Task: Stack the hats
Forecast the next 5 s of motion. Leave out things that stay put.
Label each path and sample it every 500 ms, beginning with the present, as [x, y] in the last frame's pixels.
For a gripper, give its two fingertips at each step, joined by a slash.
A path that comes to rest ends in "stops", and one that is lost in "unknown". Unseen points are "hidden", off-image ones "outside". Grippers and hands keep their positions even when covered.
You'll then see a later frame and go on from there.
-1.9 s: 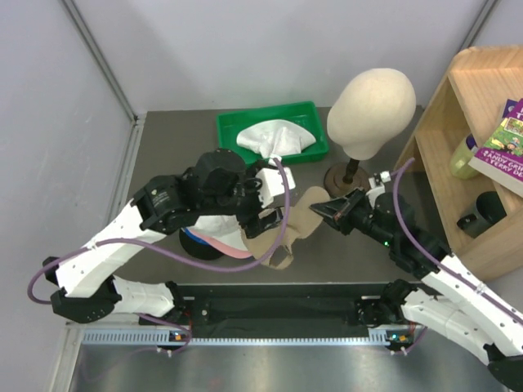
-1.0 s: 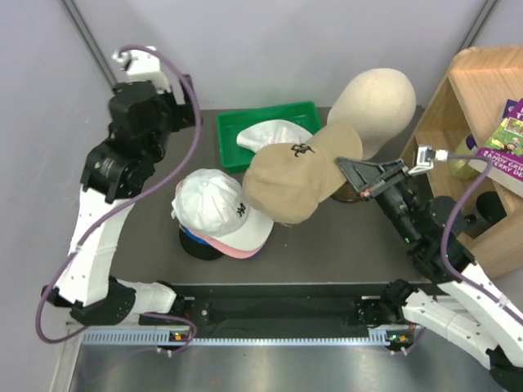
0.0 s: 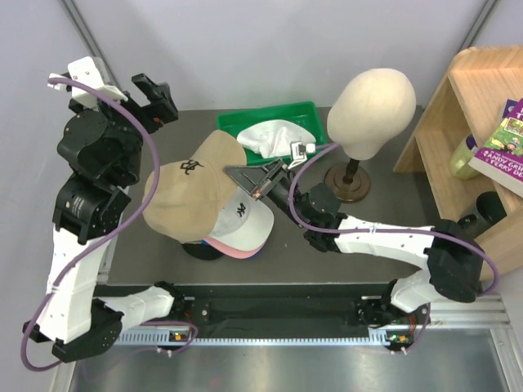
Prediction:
tan baseball cap: [194, 189] [204, 190] [209, 191] [215, 193] [221, 195] stops
robot's left gripper: [125, 98]/[164, 84] [128, 113]/[167, 100] [140, 144]/[176, 133] [142, 167]/[176, 155] [136, 190]/[168, 175] [131, 222]/[158, 204] [146, 228]/[170, 213] [155, 222]/[178, 208] [163, 227]/[179, 212] stops
robot's right gripper: [226, 167]/[226, 167] [237, 174]/[237, 174] [246, 179]/[246, 179] [249, 180]/[249, 180] [257, 187]/[257, 187] [257, 188]/[257, 188] [258, 188]/[258, 188] [258, 188]/[258, 188] [257, 191]/[257, 191] [257, 194]/[259, 197] [255, 195]/[265, 205]

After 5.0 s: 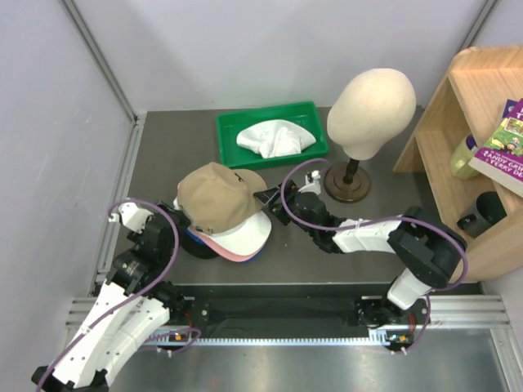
white bucket hat: [275, 138] [275, 138] [275, 138] [276, 138] [278, 138] [281, 136] [272, 125] [278, 118] [282, 146] [274, 179] [273, 183]
robot's left gripper: [163, 231]/[180, 213] [146, 230]/[168, 209] [155, 143]/[189, 131] [248, 123]/[274, 124] [250, 144]/[273, 146] [260, 145]/[260, 145] [263, 109]/[263, 109] [271, 87]/[271, 87] [262, 141]/[262, 141] [260, 153]/[260, 153] [260, 153]/[260, 153]
robot's right gripper: [255, 195]/[266, 206] [263, 190]/[279, 198] [289, 189]/[310, 195] [336, 166]/[356, 180] [336, 162]/[355, 175] [335, 163]/[353, 176] [340, 161]/[359, 173] [330, 154]/[346, 154] [331, 155]/[338, 143] [314, 179]/[314, 166] [303, 171]/[304, 162]

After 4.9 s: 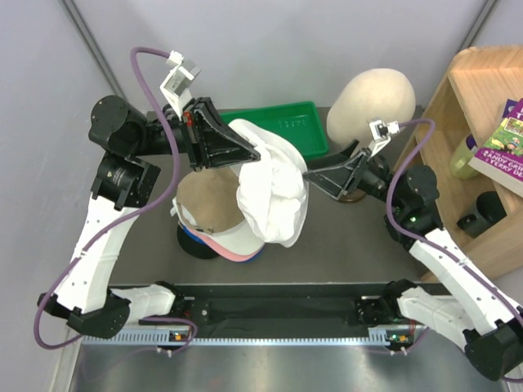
white bucket hat: [272, 182] [279, 186] [319, 142] [343, 113] [368, 110] [376, 108] [373, 107] [368, 105] [362, 102] [356, 105] [354, 112]
mannequin head with wooden stand: [367, 127] [367, 127] [367, 127] [367, 127] [367, 127] [367, 127] [365, 127] [361, 127] [356, 127] [352, 129] [349, 133]
robot's left gripper: [259, 153]/[259, 153] [263, 149]/[263, 149] [279, 114]/[279, 114] [304, 93]/[304, 94] [287, 88]/[305, 88] [286, 98]/[302, 98] [286, 104]/[302, 105] [279, 105]/[295, 106] [275, 107]/[292, 107] [282, 100]/[296, 98] [242, 101]/[266, 100]
robot's right gripper: [303, 173]/[305, 163] [307, 165]/[307, 165] [357, 114]/[357, 114] [388, 80]/[388, 80] [420, 72]/[420, 72] [427, 82]/[427, 82] [418, 85]/[418, 85] [404, 92]/[404, 92] [397, 121]/[397, 121] [395, 126]/[395, 126] [382, 138]/[407, 148]

